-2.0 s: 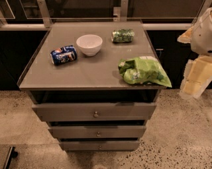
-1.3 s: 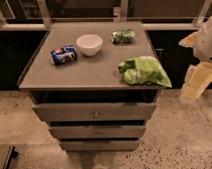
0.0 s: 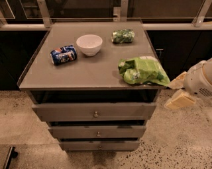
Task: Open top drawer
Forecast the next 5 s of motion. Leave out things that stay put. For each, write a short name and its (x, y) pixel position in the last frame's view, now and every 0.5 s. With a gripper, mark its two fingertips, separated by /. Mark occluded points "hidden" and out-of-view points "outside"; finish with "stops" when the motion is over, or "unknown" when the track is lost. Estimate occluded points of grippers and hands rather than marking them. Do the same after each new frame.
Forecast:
robot gripper: (168, 85)/(165, 106) (166, 92)/(165, 100) (160, 105)/(160, 109) (152, 121)/(151, 127) (144, 121)/(143, 124) (140, 121)/(139, 124) (135, 115)/(134, 118) (126, 106)/(125, 108) (124, 98)/(123, 101) (123, 94)/(122, 96) (125, 94)/(124, 96)

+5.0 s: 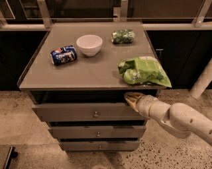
robot gripper: (125, 94)/(124, 96) (125, 94)/(124, 96) (126, 95)/(125, 97) (124, 98)/(123, 101) (126, 100)/(125, 102) (126, 98)/(125, 100) (127, 94)/(126, 96) (125, 96)/(124, 98) (124, 95)/(123, 97) stops

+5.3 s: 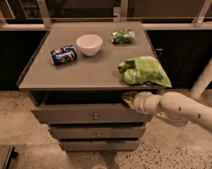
gray top drawer: (95, 107) (94, 108) (94, 110) (94, 113) (94, 115) (94, 115) (94, 115) (94, 117) (94, 119) (94, 122) (94, 125)
robot gripper: (123, 94)/(122, 97) (122, 96)/(121, 99) (122, 100)/(121, 103) (123, 106)/(122, 109) (123, 105)/(122, 108) (122, 103)/(121, 106) (121, 106)/(121, 108) (121, 109)/(120, 112) (121, 112)/(120, 115) (120, 117)/(119, 120) (120, 124)/(119, 126)

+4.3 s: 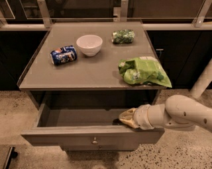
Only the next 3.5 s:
gray top drawer: (94, 120) (94, 124) (94, 126) (94, 128) stops
robot gripper: (120, 115)/(119, 118) (120, 122)/(119, 124) (122, 123)/(121, 126) (125, 123)/(124, 126) (129, 122)/(128, 126) (133, 115)/(126, 136) (138, 108)/(125, 146) (141, 103)/(125, 153)

